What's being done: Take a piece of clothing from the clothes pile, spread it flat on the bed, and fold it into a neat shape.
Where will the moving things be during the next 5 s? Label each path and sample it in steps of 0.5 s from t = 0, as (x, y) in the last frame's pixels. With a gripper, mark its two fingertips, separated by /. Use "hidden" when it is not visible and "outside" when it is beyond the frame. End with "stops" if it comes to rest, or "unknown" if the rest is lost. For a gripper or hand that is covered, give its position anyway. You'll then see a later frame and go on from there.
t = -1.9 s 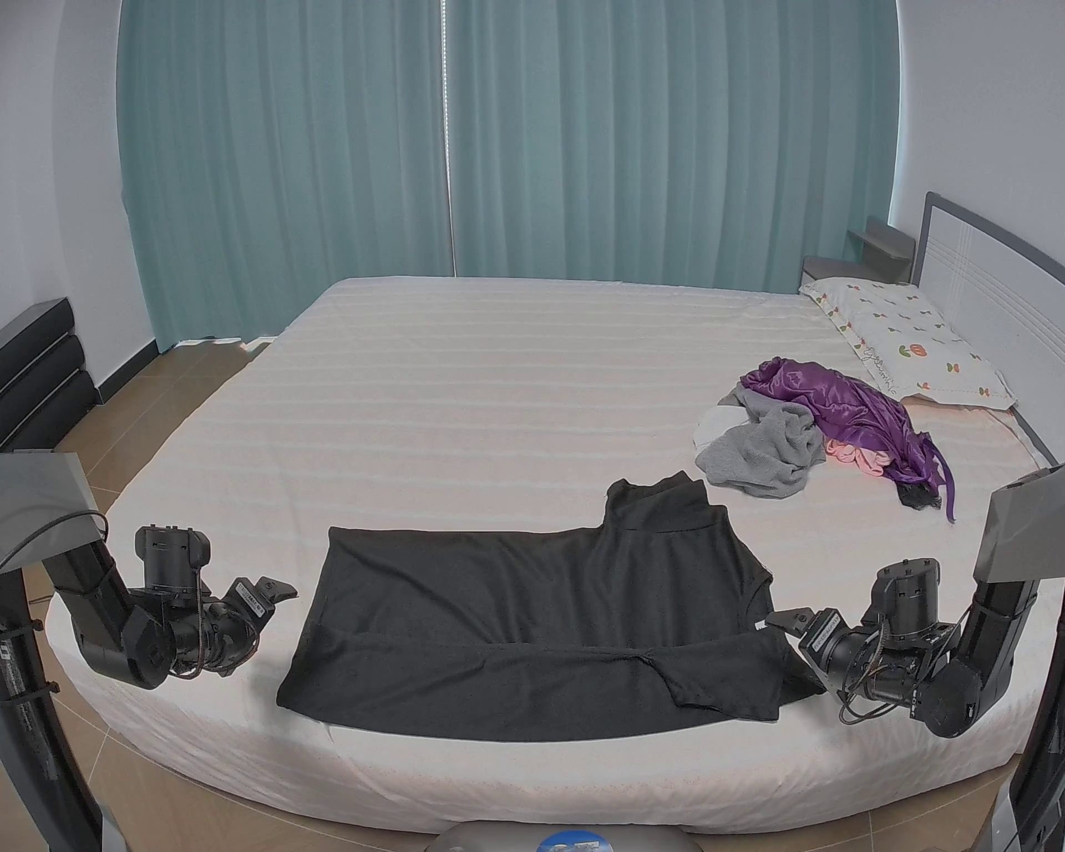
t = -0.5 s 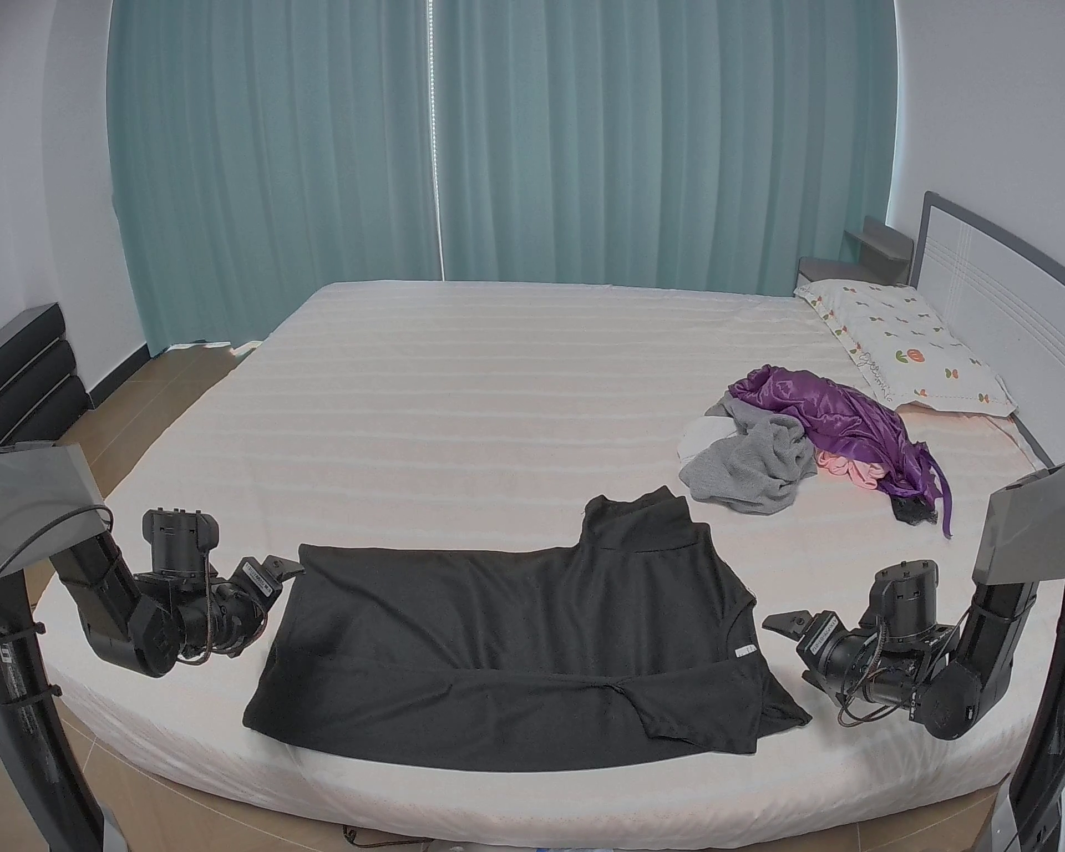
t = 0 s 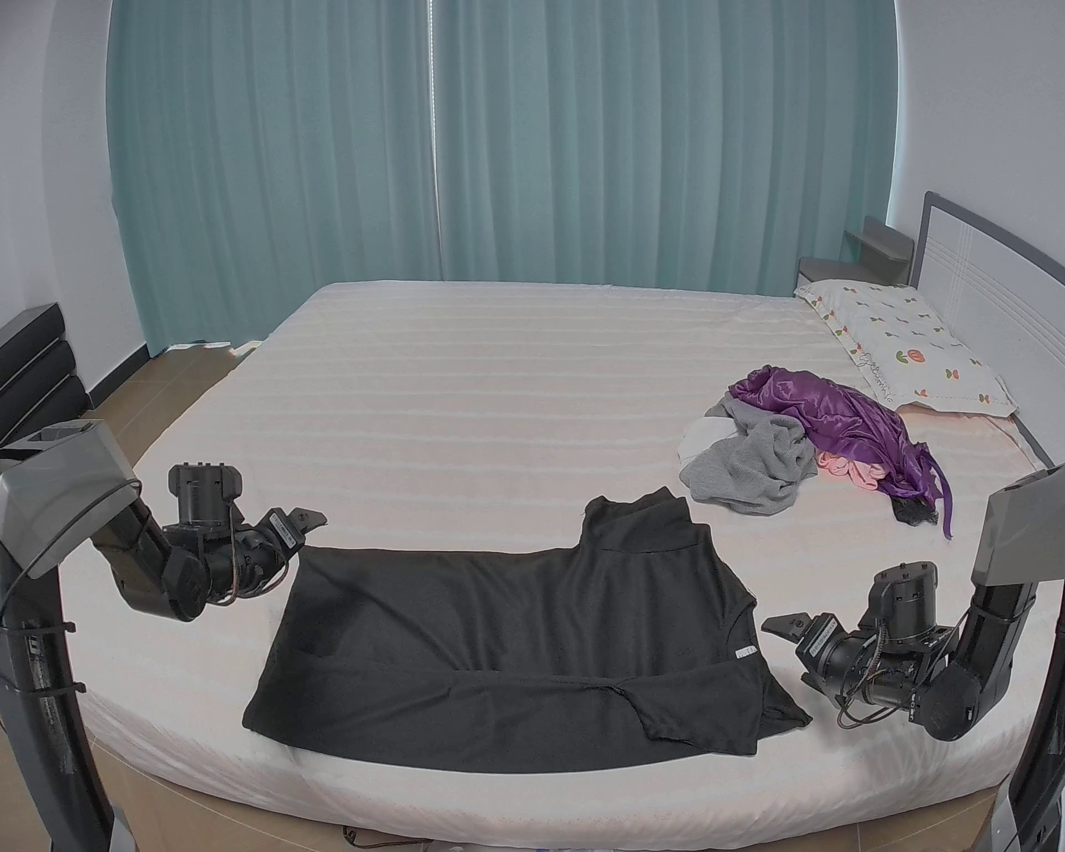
robot's left gripper: (277, 563)/(321, 518) (300, 545)/(346, 510) (293, 549)/(339, 515) (304, 549)/(332, 527) (311, 532)/(313, 530) (302, 534)/(304, 532) (298, 539)/(300, 537) (298, 541)/(300, 538) (295, 535)/(298, 532) (284, 517)/(286, 514) (275, 512)/(277, 510)
robot's right gripper: (767, 626)/(805, 676) (765, 629)/(803, 678) (764, 632)/(802, 681) (762, 633)/(801, 681) (739, 601)/(782, 644) (688, 513)/(737, 548) (677, 495)/(726, 523) (700, 520)/(703, 521) (711, 506)/(713, 507) (726, 498)/(728, 500) (730, 498)/(732, 500)

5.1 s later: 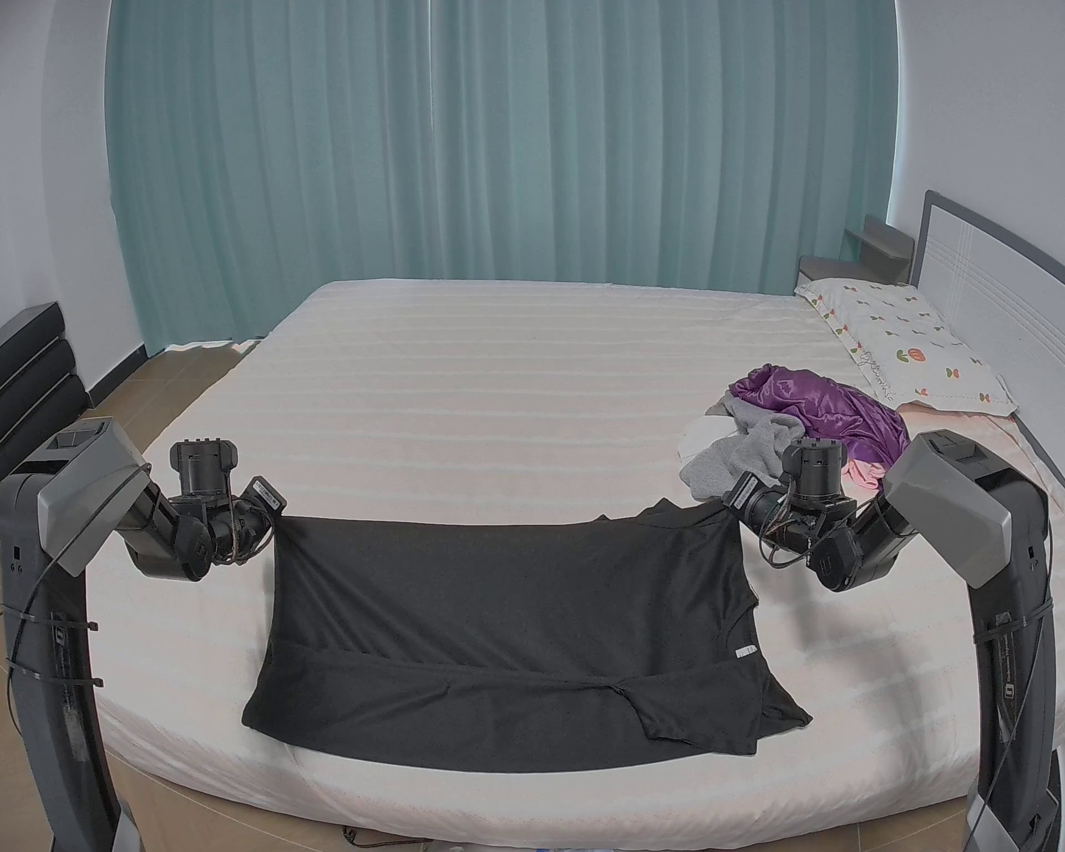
black T-shirt: (514, 637) (514, 637) (516, 648) (516, 649) (514, 647) (516, 653) (519, 664) (521, 675) stops
robot's left gripper: (274, 512)/(276, 509) (274, 514)/(276, 511) (271, 542)/(273, 540) (267, 536)/(270, 534) (285, 514)/(287, 512) (291, 533)/(293, 531) (275, 547)/(277, 544) (259, 587)/(261, 584) (260, 622)/(263, 620) (255, 641)/(275, 627) (246, 615)/(292, 578)
robot's right gripper: (730, 498)/(732, 500) (734, 497)/(736, 499) (738, 529)/(740, 531) (749, 536)/(752, 538) (729, 503)/(731, 505) (730, 522)/(732, 524) (744, 556)/(746, 558) (757, 598)/(759, 601) (759, 634)/(761, 635) (743, 642)/(772, 659) (736, 593)/(776, 627)

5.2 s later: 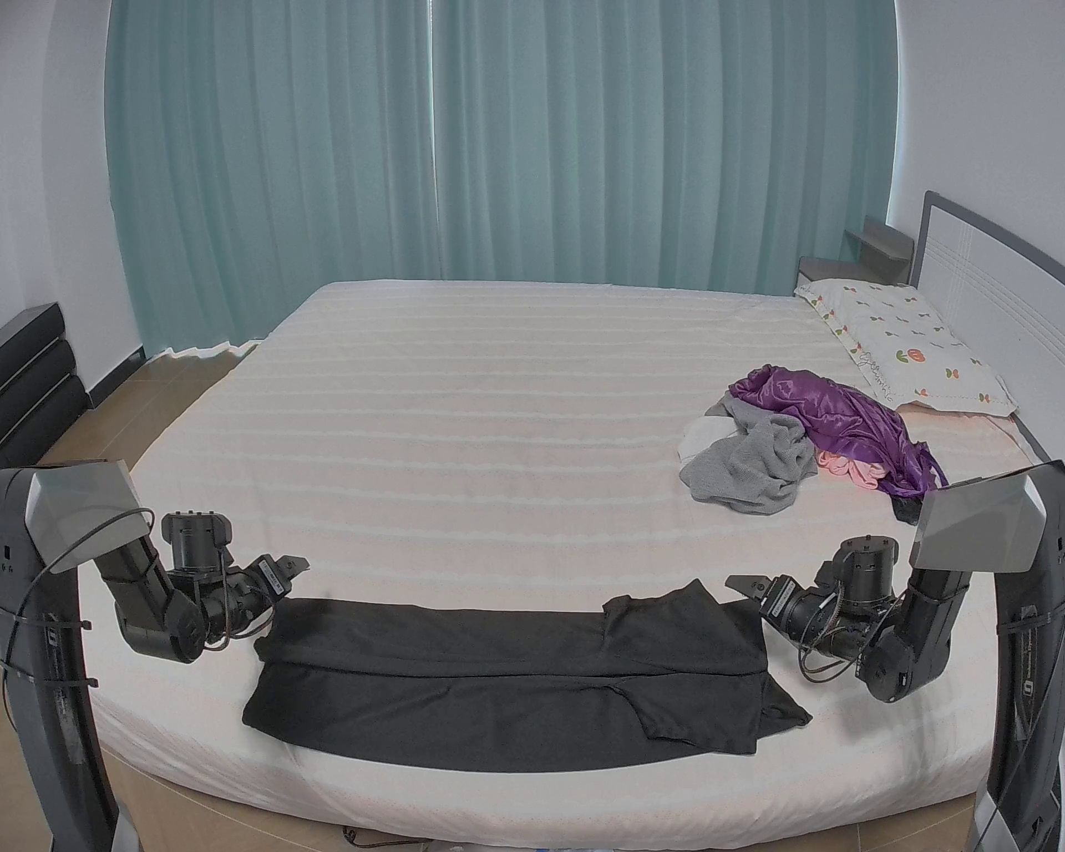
robot's left gripper: (259, 599)/(305, 563) (279, 590)/(282, 588) (271, 584)/(273, 582) (270, 584)/(272, 582) (271, 586)/(273, 583) (272, 587)/(274, 585) (269, 577)/(272, 575) (270, 579)/(274, 575) (251, 604)/(292, 561) (253, 603)/(288, 555) (253, 601)/(288, 554)
robot's right gripper: (732, 581)/(771, 617) (731, 585)/(769, 620) (729, 577)/(770, 613) (717, 583)/(763, 613) (744, 584)/(747, 586) (750, 576)/(753, 579) (760, 567)/(763, 570) (759, 566)/(769, 575) (726, 548)/(769, 581) (695, 590)/(747, 607) (723, 619)/(730, 620)

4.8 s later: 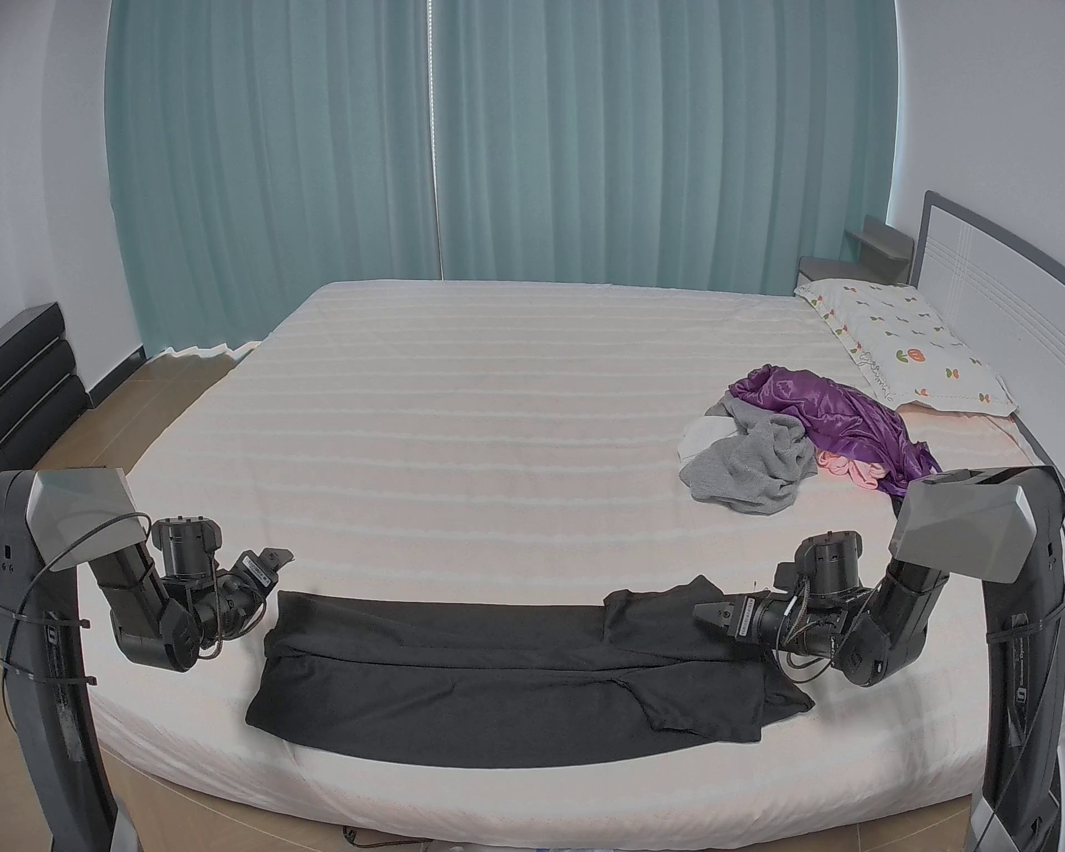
robot's left gripper: (253, 602)/(288, 555) (253, 601)/(288, 553) (253, 601)/(288, 554) (249, 610)/(285, 562) (246, 659)/(288, 612) (265, 647)/(297, 615) (267, 611)/(269, 608) (266, 608)/(268, 605) (265, 607)/(268, 604) (266, 588)/(268, 585) (259, 547)/(261, 544)
robot's right gripper: (700, 609)/(743, 619) (739, 622)/(742, 622) (747, 645)/(750, 645) (727, 637)/(777, 655) (731, 617)/(775, 658) (732, 620)/(776, 664) (729, 617)/(775, 660) (713, 615)/(758, 665) (727, 637)/(734, 644) (736, 611)/(738, 614) (752, 553)/(754, 556)

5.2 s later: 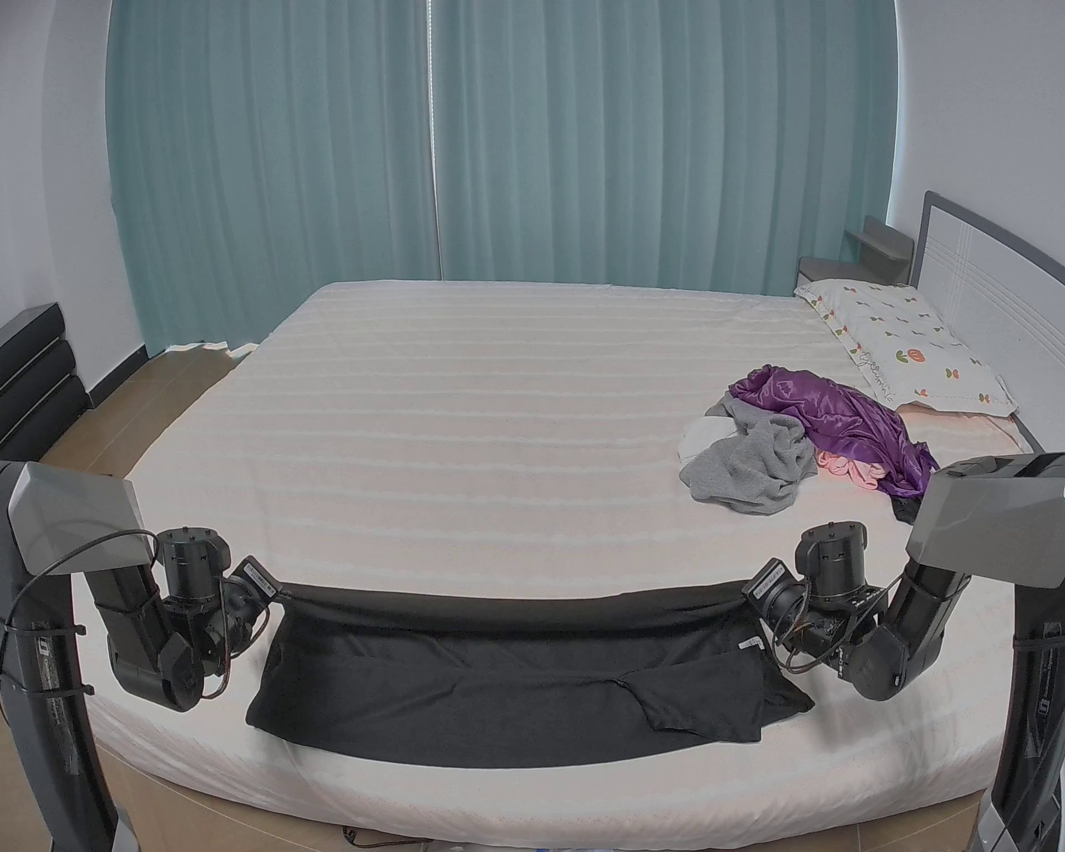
robot's left gripper: (258, 580)/(260, 577) (267, 632)/(269, 630) (267, 635)/(270, 633) (259, 651)/(278, 639) (249, 623)/(297, 585) (272, 605)/(321, 570) (284, 586)/(286, 584) (275, 590)/(278, 588) (271, 591)/(273, 589) (254, 612)/(292, 568) (244, 603)/(278, 553)
robot's right gripper: (753, 589)/(755, 592) (747, 636)/(750, 638) (752, 634)/(754, 636) (745, 648)/(754, 657) (747, 590)/(787, 639) (756, 588)/(792, 639) (749, 580)/(785, 629) (750, 578)/(769, 599) (760, 584)/(763, 587) (742, 551)/(784, 588) (696, 569)/(749, 595)

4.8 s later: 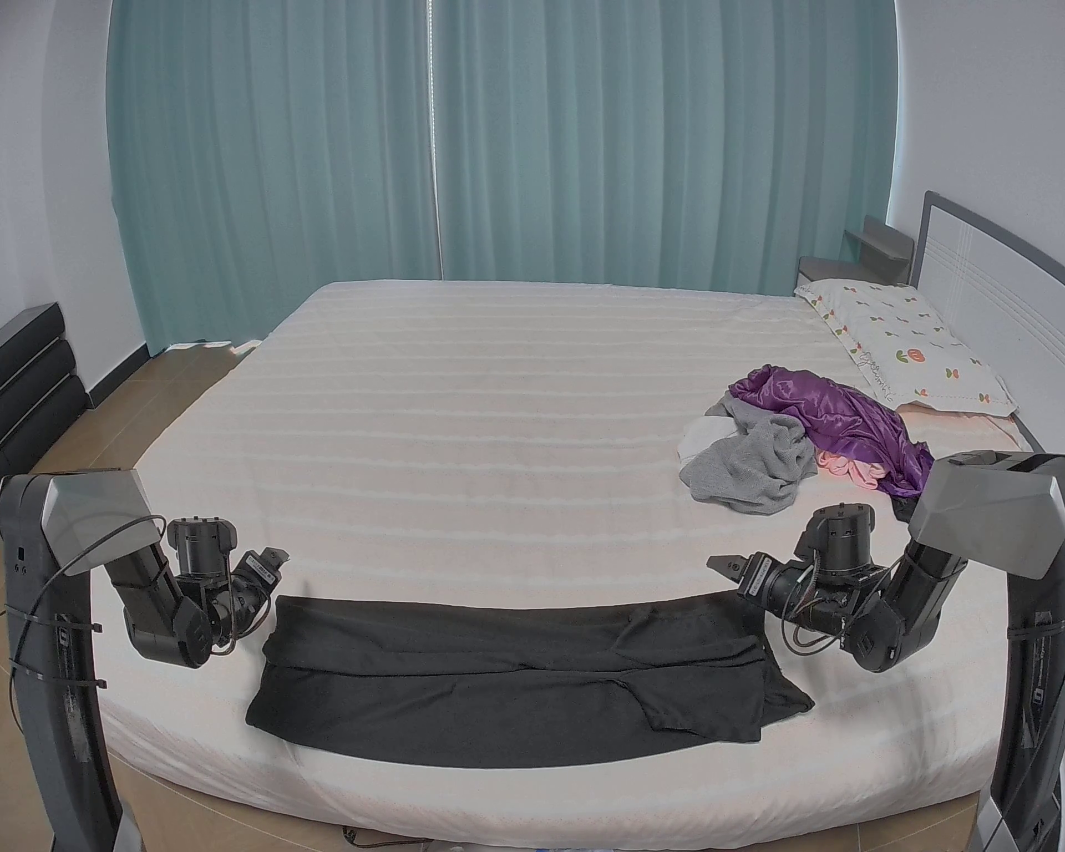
robot's right gripper: (712, 562)/(762, 591) (690, 583)/(743, 604) (720, 585)/(722, 586) (710, 570)/(739, 583) (633, 572)/(695, 589) (604, 606)/(671, 612) (637, 605)/(640, 605) (627, 591)/(631, 592) (628, 565)/(693, 577) (676, 574)/(735, 592) (710, 588)/(714, 589)

